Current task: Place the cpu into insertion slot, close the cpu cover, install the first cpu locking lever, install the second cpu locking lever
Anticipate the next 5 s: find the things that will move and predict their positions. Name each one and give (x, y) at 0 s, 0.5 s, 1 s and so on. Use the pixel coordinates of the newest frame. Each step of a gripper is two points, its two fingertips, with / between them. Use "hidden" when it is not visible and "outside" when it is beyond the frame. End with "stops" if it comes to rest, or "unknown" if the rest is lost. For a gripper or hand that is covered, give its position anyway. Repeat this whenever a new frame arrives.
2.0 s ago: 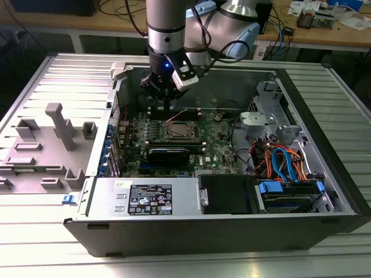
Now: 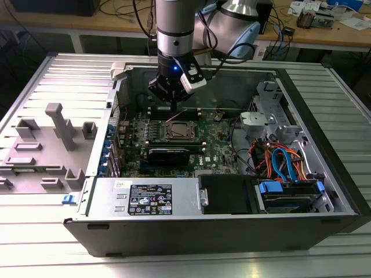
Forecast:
gripper: (173, 111)/(173, 111) (173, 111)/(173, 111) (173, 111)/(173, 111) (174, 112)/(173, 112) (180, 112)/(180, 112) (185, 117)/(185, 117) stops

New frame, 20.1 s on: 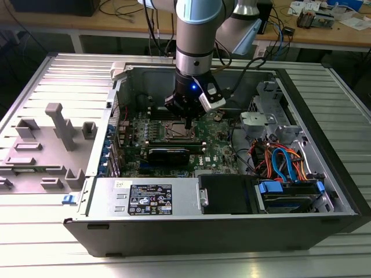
gripper: (188, 127)/(188, 127) (188, 127)/(188, 127) (188, 126)/(188, 126) (188, 129)/(188, 129) (188, 126)/(188, 126) (188, 127)/(188, 127) (186, 129)/(186, 129) (183, 132)/(183, 132) (180, 134)/(180, 134) stops

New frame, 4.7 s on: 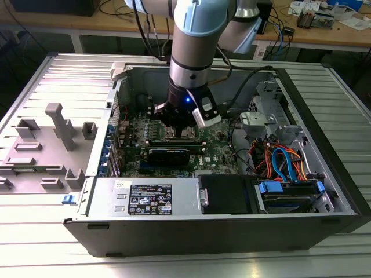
gripper: (178, 134)/(178, 134) (178, 136)/(178, 136) (176, 134)/(176, 134) (172, 135)/(171, 135) (170, 136)/(169, 136) (168, 137)/(168, 137) (168, 137)/(168, 137) stops

